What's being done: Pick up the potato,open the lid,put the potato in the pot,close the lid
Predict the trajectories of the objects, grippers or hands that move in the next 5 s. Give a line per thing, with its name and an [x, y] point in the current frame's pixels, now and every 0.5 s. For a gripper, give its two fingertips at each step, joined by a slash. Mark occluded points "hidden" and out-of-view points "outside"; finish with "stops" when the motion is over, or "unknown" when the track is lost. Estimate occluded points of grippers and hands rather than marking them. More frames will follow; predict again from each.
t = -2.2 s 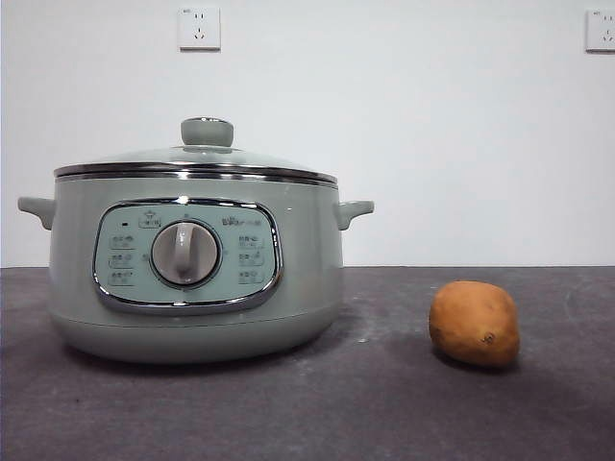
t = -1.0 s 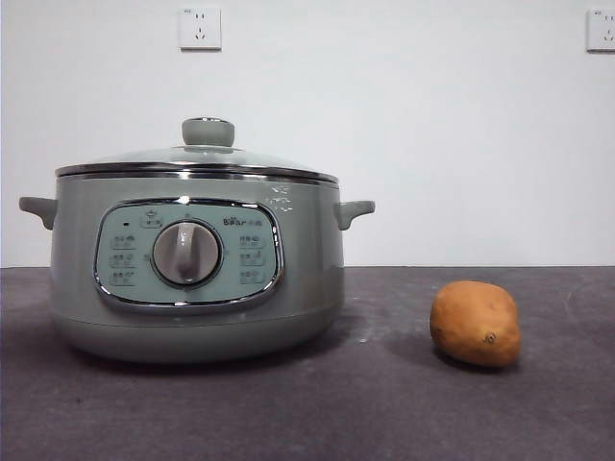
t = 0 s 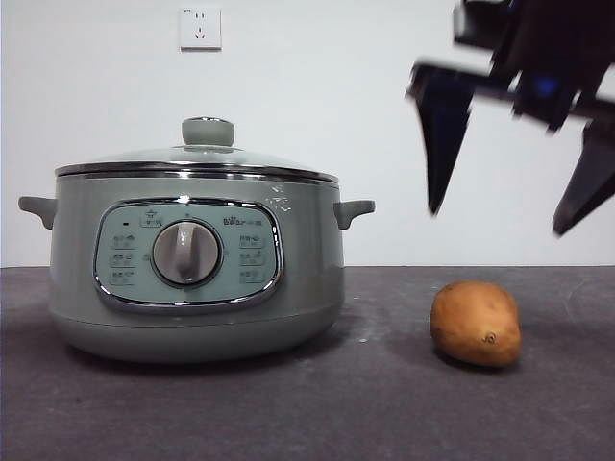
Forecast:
orange-brown potato: [475, 324] [478, 316] [511, 243] [585, 95] [596, 95] [593, 92] [522, 74] [341, 77] [232, 120] hidden hidden
glass lid with knob: [198, 158] [198, 158] [198, 158] [198, 158] [198, 158] [198, 125] [198, 88] hidden hidden hidden hidden
left gripper: outside outside outside [128, 41]/[184, 22] [184, 115]/[236, 104] [187, 97]/[237, 93] [186, 53]/[235, 51] outside outside outside outside
right gripper: [433, 213]/[557, 234] [419, 317]/[528, 326] [459, 244]/[551, 243] [527, 96]/[613, 100] [539, 99]/[613, 103] [535, 96]/[613, 100] [469, 69]/[556, 85] [301, 62]/[382, 93] [188, 149]/[266, 166] [177, 241]/[263, 251] [283, 42]/[361, 67]

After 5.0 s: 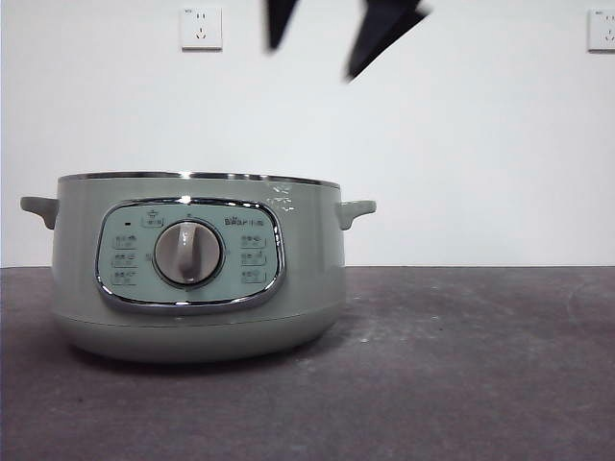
glass lid with knob: hidden hidden [184, 122] [202, 149] [204, 157] [201, 158] [197, 158] stops
left gripper: outside outside [172, 90]/[220, 83] [191, 125]/[239, 120] [193, 135]/[242, 131] [190, 135]/[239, 131] [186, 135]/[236, 132] outside outside outside outside
right gripper: [272, 50]/[349, 79] outside outside outside outside outside outside outside outside outside [554, 25]/[613, 40]

